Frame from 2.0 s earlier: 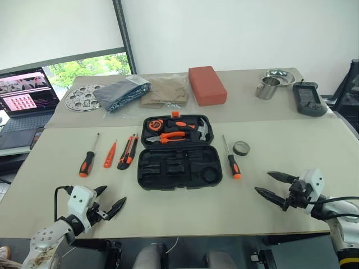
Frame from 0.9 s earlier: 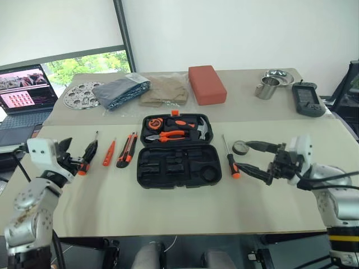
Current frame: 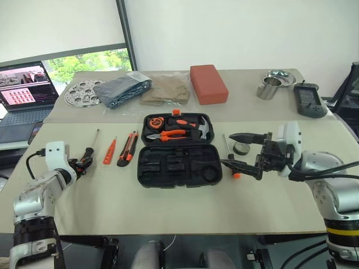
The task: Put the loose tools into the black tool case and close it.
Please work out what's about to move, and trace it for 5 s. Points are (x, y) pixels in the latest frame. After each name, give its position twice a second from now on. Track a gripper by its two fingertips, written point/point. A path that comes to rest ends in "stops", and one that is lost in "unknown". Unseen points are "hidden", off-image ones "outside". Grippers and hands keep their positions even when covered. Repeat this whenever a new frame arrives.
black and orange screwdriver: (88, 154) (91, 128) (165, 141) (172, 151) (169, 148) (169, 149) (169, 149) (170, 149) (169, 149) stops
left gripper: (82, 161)/(91, 159) (86, 136)/(94, 137) (154, 141)/(155, 149) (159, 147)/(160, 155) (159, 144)/(159, 153) (163, 141)/(160, 151) (177, 137)/(177, 140) (176, 144)/(175, 146) (175, 141)/(174, 146) (168, 133)/(166, 146) (151, 142)/(149, 168)
right gripper: (228, 136)/(220, 161) (232, 137)/(223, 160) (254, 135)/(245, 158) (259, 139)/(248, 163) (259, 138)/(248, 162) (259, 135)/(248, 160) (258, 135)/(247, 159) (259, 137)/(248, 161) (257, 140)/(246, 162) (252, 144)/(237, 161) (242, 151)/(227, 160)

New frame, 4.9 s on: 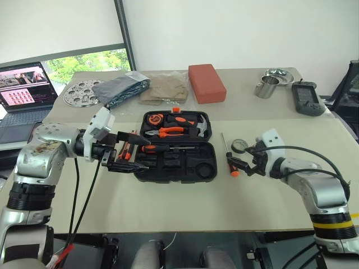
black and orange screwdriver: (167, 149) (164, 148) (163, 148) (161, 148) (159, 149) stops
black and orange screwdriver: (230, 157) (224, 155) (207, 153) (189, 151) (176, 154) (173, 154) (174, 154) stops
orange and black utility knife: (127, 149) (125, 149) (123, 149) (121, 149) (119, 150) (116, 151) stops
black tape roll: (240, 146) (237, 145) hidden hidden hidden (227, 145) (228, 144) hidden hidden hidden hidden
black tool case: (175, 147) (173, 147) (172, 147) (170, 147) (169, 147) (166, 147) stops
left gripper: (151, 143)/(149, 168) (151, 140)/(150, 168) (137, 145)/(139, 172) (122, 151)/(129, 177) (109, 155)/(120, 179) (110, 156)/(121, 181) (111, 155)/(122, 181) (111, 155)/(122, 181) (111, 156)/(121, 181) (105, 157)/(116, 177) (96, 158)/(107, 165)
right gripper: (245, 149)/(227, 159) (232, 157)/(224, 161) (215, 153)/(210, 158) (199, 149)/(196, 155) (186, 148)/(186, 155) (182, 145)/(182, 154) (180, 132)/(178, 148) (173, 140)/(172, 149) (170, 150)/(170, 152) (173, 144)/(172, 151) (179, 128)/(175, 145)

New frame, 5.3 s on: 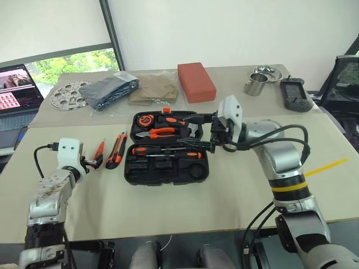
orange voltage tester pen: (99, 154) (100, 152) (100, 152) (139, 142) (154, 156) (154, 159) (154, 160) stops
left gripper: (90, 159)/(102, 157) (94, 154)/(105, 153) (97, 149)/(105, 150) (137, 139)/(140, 145) (153, 153)/(154, 160) (153, 155)/(154, 164) (155, 156)/(155, 163) (159, 156)/(159, 161) (163, 157)/(162, 160) (143, 143)/(148, 149) (108, 122)/(126, 133)
right gripper: (182, 119)/(177, 141) (187, 119)/(182, 140) (192, 119)/(187, 140) (223, 133)/(217, 154) (237, 140)/(229, 161) (238, 141)/(230, 162) (238, 141)/(229, 162) (236, 140)/(228, 162) (235, 140)/(227, 162) (235, 135)/(226, 158) (233, 127)/(224, 150)

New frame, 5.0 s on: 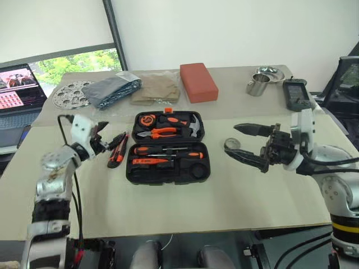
orange and black utility knife: (118, 150) (122, 148) (121, 132) (129, 128) (160, 172) (154, 172) (154, 172) (159, 171) (161, 172) stops
left gripper: (108, 122)/(126, 133) (113, 146)/(129, 150) (115, 134)/(130, 137) (124, 127)/(135, 134) (157, 167)/(160, 180) (150, 168)/(153, 180) (151, 167)/(152, 180) (156, 165)/(156, 178) (161, 158)/(159, 178) (169, 156)/(166, 173) (173, 165)/(172, 168)
right gripper: (233, 127)/(224, 150) (229, 130)/(221, 154) (230, 131)/(222, 155) (233, 132)/(224, 156) (235, 136)/(226, 161) (238, 139)/(230, 164) (241, 142)/(234, 168) stops

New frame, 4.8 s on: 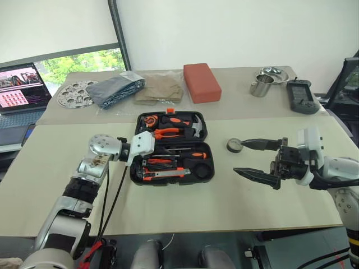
left gripper: (172, 165)/(171, 168) (175, 166)/(174, 169) (177, 165)/(176, 168) (179, 165)/(178, 168) (181, 164)/(180, 168) (183, 167)/(181, 169) (182, 167)/(181, 170) (182, 168)/(180, 170) (181, 169)/(180, 171) (174, 149)/(174, 163) (165, 136)/(169, 159)
right gripper: (240, 143)/(233, 169) (240, 142)/(233, 169) (240, 142)/(233, 168) (240, 142)/(232, 168) (240, 142)/(233, 168) (241, 141)/(233, 167) (241, 141)/(233, 167) (241, 141)/(233, 167) (241, 141)/(233, 167) (240, 141)/(229, 163) (235, 140)/(227, 156)

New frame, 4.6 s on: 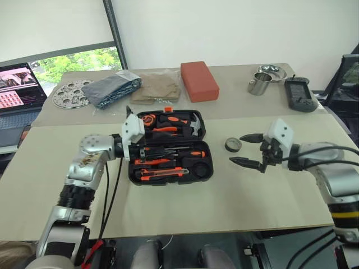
black and orange screwdriver: (162, 149) (162, 149) (161, 149) (160, 149) (161, 149) (160, 149) (160, 149) (160, 149) (155, 150) stops
black and orange screwdriver: (179, 155) (180, 154) (180, 154) (179, 154) (180, 154) (179, 154) (179, 154) (178, 154) (174, 154) stops
orange voltage tester pen: (154, 161) (155, 161) (155, 161) (154, 161) (155, 161) (154, 161) (154, 160) (153, 160) (149, 161) stops
black tape roll: (233, 145) (233, 144) (232, 143) (225, 145) (202, 163) (200, 165) (200, 167) (200, 168) (196, 168) stops
black tool case: (171, 147) (171, 147) (171, 147) (170, 147) (171, 147) (169, 147) (170, 147) (169, 147) (164, 147) stops
left gripper: (173, 136)/(176, 152) (162, 137)/(167, 161) (154, 138)/(161, 168) (153, 141)/(159, 171) (152, 143)/(157, 173) (147, 141)/(153, 169) (126, 131)/(139, 147) (111, 124)/(126, 128) (125, 126)/(127, 129) (128, 128)/(130, 132) (131, 128)/(132, 132)
right gripper: (239, 138)/(229, 159) (234, 141)/(227, 155) (230, 142)/(225, 151) (225, 145)/(221, 153) (204, 164)/(199, 175) (203, 162)/(198, 173) (206, 135)/(198, 148) (208, 120)/(197, 128) (195, 127)/(194, 130) (199, 125)/(197, 128) (195, 126)/(194, 129)

